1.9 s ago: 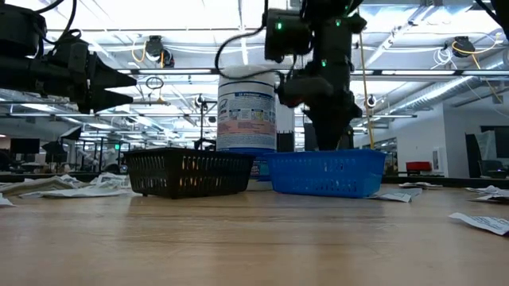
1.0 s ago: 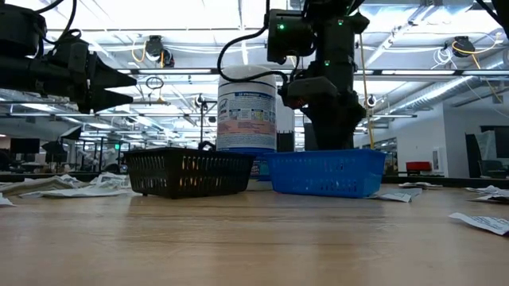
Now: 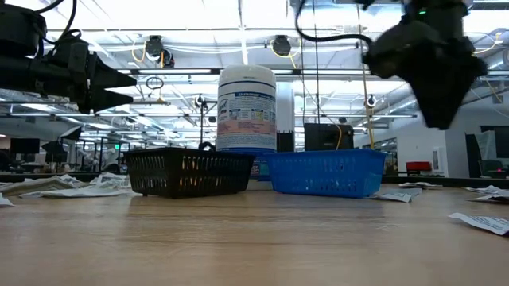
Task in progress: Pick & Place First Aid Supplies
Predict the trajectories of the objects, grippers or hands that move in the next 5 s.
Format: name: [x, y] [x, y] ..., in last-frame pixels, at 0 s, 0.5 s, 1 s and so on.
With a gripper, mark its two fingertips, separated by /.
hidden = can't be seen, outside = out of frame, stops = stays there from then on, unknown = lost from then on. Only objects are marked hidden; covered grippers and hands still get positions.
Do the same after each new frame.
white first aid packet: [495, 199] [495, 199] [495, 199] [495, 198] [491, 184] [466, 124] [410, 115] [353, 123] [341, 153] [336, 170] hidden
robot's right gripper: [428, 121]/[437, 122] [487, 123]/[497, 123] outside outside [500, 171]/[500, 171] [468, 118]/[468, 118] [410, 112]/[410, 112] [354, 120]/[354, 120] [348, 156]/[348, 156] [344, 159]/[345, 159] [340, 132]/[343, 133]

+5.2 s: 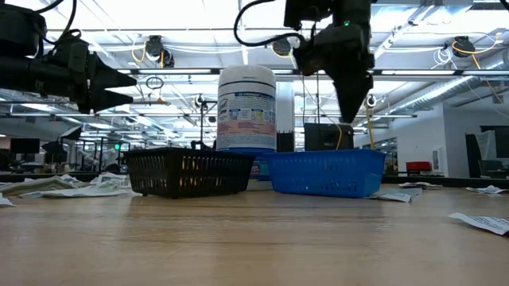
white first aid packet: [425, 185] [425, 185] [425, 185] [425, 185] [425, 185] [425, 184] [419, 184] [414, 184] stops
robot's right gripper: [347, 116]/[350, 119] [364, 112]/[366, 115] [392, 135]/[398, 136] [402, 145]/[411, 145] [402, 171]/[412, 171] [408, 175]/[413, 175] [404, 174]/[405, 174] [386, 158]/[395, 158] [403, 159]/[414, 159] [412, 171]/[422, 170] [410, 173]/[418, 173]

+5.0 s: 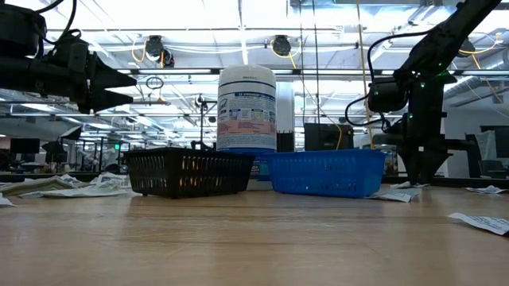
white first aid packet: [414, 185] [409, 169] [404, 153] [398, 145] [391, 138] [366, 133] [337, 143] [332, 155] hidden hidden hidden
robot's right gripper: [410, 173]/[418, 173] [413, 173]/[413, 173] [408, 144]/[408, 144] [405, 140]/[405, 140] [391, 133]/[391, 133] [359, 124]/[359, 124] [340, 145]/[340, 145] [334, 150]/[334, 150] [333, 139]/[336, 140] [365, 130]/[367, 130] [368, 134]/[373, 133]

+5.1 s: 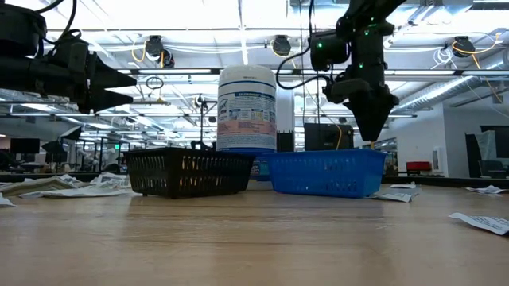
small white sachet: [403, 186] [403, 186] [404, 186] [405, 186] [402, 185] [396, 164] [379, 140] [362, 137] [352, 145] [341, 152] [338, 159]
robot's right gripper: [368, 134]/[374, 133] [377, 136]/[387, 135] [385, 148]/[396, 146] [400, 179]/[413, 176] [404, 181]/[405, 181] [399, 157]/[399, 157] [384, 131]/[384, 131] [358, 125]/[358, 125] [345, 123]/[345, 123] [347, 146]/[347, 146] [346, 157]/[347, 156]

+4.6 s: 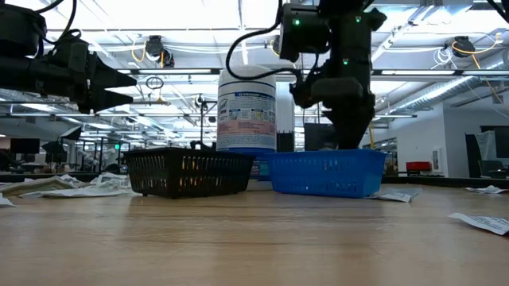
crinkled white sachet: [487, 190] [487, 190] [487, 190] [487, 190] [487, 190] [487, 190] [487, 190] [483, 189] [478, 187] [472, 186] [459, 187]
robot's right gripper: [348, 156]/[348, 156] [347, 157]/[348, 156] [354, 130]/[358, 131] [369, 130]/[377, 130] [415, 137]/[426, 136] [447, 142]/[462, 140] [461, 160]/[478, 157] [451, 182]/[468, 179] [459, 187]/[460, 187] [444, 179]/[445, 179] [421, 164]/[431, 164]

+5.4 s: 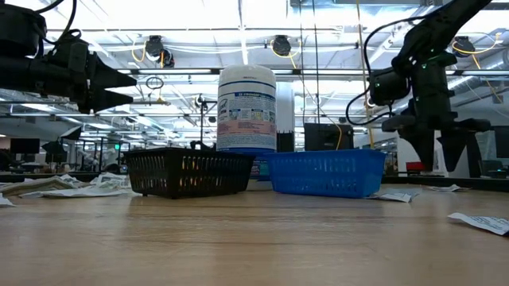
crinkled white sachet: [448, 188] [447, 188] [448, 187] [438, 168] [421, 143] [418, 136] [400, 138] [362, 136] [344, 159] [344, 165] hidden
robot's right gripper: [428, 160]/[446, 159] [436, 171]/[456, 170] [435, 181]/[453, 180] [436, 172]/[439, 172] [424, 132]/[424, 132] [412, 131]/[412, 130] [414, 134]/[414, 134] [359, 127]/[359, 127] [348, 160]/[348, 160] [346, 155]/[348, 154] [346, 128]/[357, 129]

